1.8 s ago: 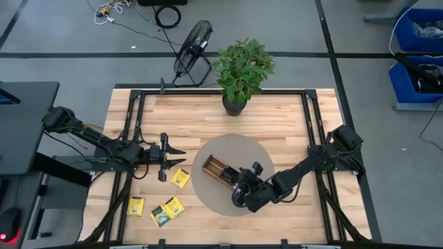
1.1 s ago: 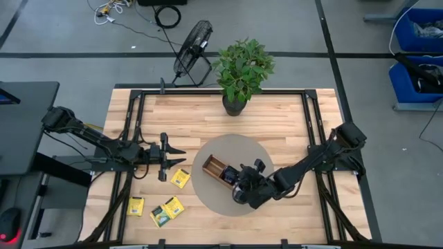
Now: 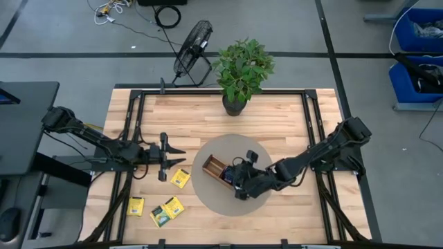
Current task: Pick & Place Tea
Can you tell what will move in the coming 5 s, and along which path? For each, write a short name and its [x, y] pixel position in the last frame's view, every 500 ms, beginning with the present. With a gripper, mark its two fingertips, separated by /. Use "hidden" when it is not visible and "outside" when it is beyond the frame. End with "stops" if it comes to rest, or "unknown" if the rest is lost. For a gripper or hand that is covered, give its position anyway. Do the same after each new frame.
yellow tea packet: [180, 178] [180, 178] [180, 178] [180, 178] [183, 178] [182, 179] [186, 178] [192, 174] [204, 169] [209, 167] [210, 168]
robot's left gripper: [186, 153]/[186, 159] [187, 159]/[187, 165] [180, 168]/[180, 173] [179, 166]/[179, 175] [182, 169]/[182, 173] [182, 173]/[182, 173] [186, 172]/[186, 172] [195, 170]/[195, 170] [203, 165]/[203, 165] stops
robot's right gripper: [228, 175]/[231, 167] [226, 175]/[228, 167] [225, 175]/[227, 168] [225, 176]/[227, 168] [225, 176]/[227, 168] [225, 176]/[227, 168] [219, 176]/[221, 168] [216, 179]/[217, 171] [215, 176]/[216, 168] [214, 169]/[215, 161] [213, 171]/[215, 163]

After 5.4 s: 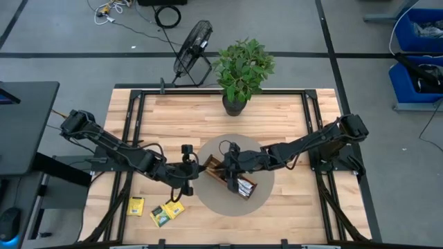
yellow tea packet: [210, 169] [214, 165] [218, 161] [219, 158] [217, 159] stops
robot's left gripper: [206, 167]/[206, 167] [206, 169]/[205, 172] [202, 168]/[201, 177] [189, 167]/[188, 175] [186, 165]/[185, 174] [186, 165]/[185, 174] [186, 165]/[185, 174] [186, 165]/[185, 174] [187, 167]/[186, 176] [181, 185]/[179, 191] [174, 197]/[173, 202]
robot's right gripper: [214, 172]/[214, 168] [217, 168]/[217, 167] [223, 161]/[223, 161] [224, 155]/[224, 155] [221, 158]/[221, 158] [221, 160]/[221, 160] [222, 160]/[222, 160] [221, 159]/[223, 157] [222, 152]/[223, 149] [222, 156]/[223, 153] [222, 156]/[223, 153]

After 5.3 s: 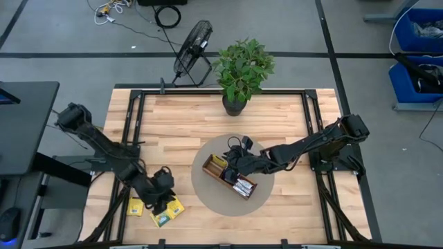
yellow tea packet: [173, 207] [173, 207] [173, 207] [174, 209] [176, 210] [177, 207] [182, 201] [190, 193] [196, 189] [199, 187] [201, 185]
robot's left gripper: [175, 195]/[175, 199] [174, 196]/[174, 204] [173, 193]/[173, 201] [174, 195]/[174, 203] [175, 199]/[175, 199] [177, 197]/[177, 197] [182, 192]/[182, 192] [189, 187]/[189, 187] [194, 186]/[194, 186] [195, 184]/[195, 184] [198, 184]/[198, 184]
robot's right gripper: [222, 157]/[224, 154] [222, 158]/[224, 155] [222, 158]/[224, 155] [223, 158]/[224, 155] [223, 158]/[224, 155] [223, 158]/[224, 155] [213, 172]/[214, 168] [206, 187]/[207, 175] [200, 190]/[201, 180] stops

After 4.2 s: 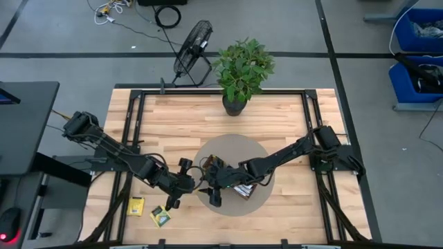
yellow tea packet: [197, 188] [200, 186] [202, 185] [204, 184] [204, 182] [204, 181] [199, 177] [199, 176] [203, 173] [205, 167] [207, 161]
robot's left gripper: [194, 186]/[194, 186] [197, 184]/[197, 184] [199, 184]/[199, 184] [201, 184]/[201, 185] [200, 183]/[198, 190] [195, 175]/[194, 182] [195, 175]/[194, 182] [195, 177]/[195, 177] [196, 173]/[196, 173] [198, 165]/[198, 165] [200, 157]/[200, 157]
robot's right gripper: [199, 190]/[200, 179] [199, 188]/[201, 178] [200, 188]/[202, 178] [202, 184]/[202, 184] [207, 183]/[207, 182] [206, 180]/[206, 180] [200, 178]/[200, 178] [200, 178]/[200, 176] [215, 181]/[217, 173] [222, 197]/[222, 188] [242, 190]/[240, 181]

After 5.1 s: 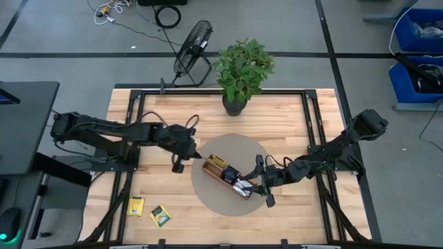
robot's left gripper: [201, 158]/[201, 158] [208, 161]/[208, 161] [212, 159]/[212, 159] [210, 160]/[210, 160] [212, 157]/[212, 157] [215, 150]/[212, 157] [209, 153]/[207, 161] [196, 176]/[194, 183] [174, 192]/[173, 201] [157, 198]/[158, 207] [157, 202]/[158, 209]

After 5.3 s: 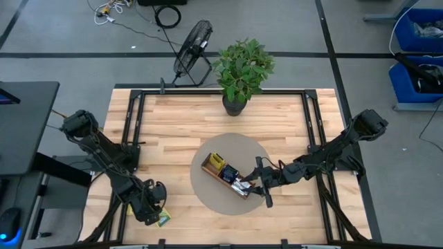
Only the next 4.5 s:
yellow and green tea packet: [160, 216] [162, 212] [164, 208] [171, 201] [186, 188] [197, 180] [207, 172] [214, 168] stops
robot's left gripper: [159, 203]/[160, 210] [158, 202]/[159, 209] [162, 204]/[162, 204] [173, 194]/[173, 194] [189, 181]/[189, 181] [199, 167]/[199, 167] [207, 159]/[207, 159] [214, 159]/[213, 159] [217, 159]/[217, 159] [219, 160]/[219, 160]
robot's right gripper: [241, 190]/[240, 182] [241, 189]/[239, 181] [241, 189]/[239, 181] [238, 181]/[237, 173] [235, 173]/[235, 165] [221, 176]/[222, 168] [216, 177]/[217, 169] [234, 170]/[237, 162] [250, 171]/[253, 163] [254, 170]/[257, 162]

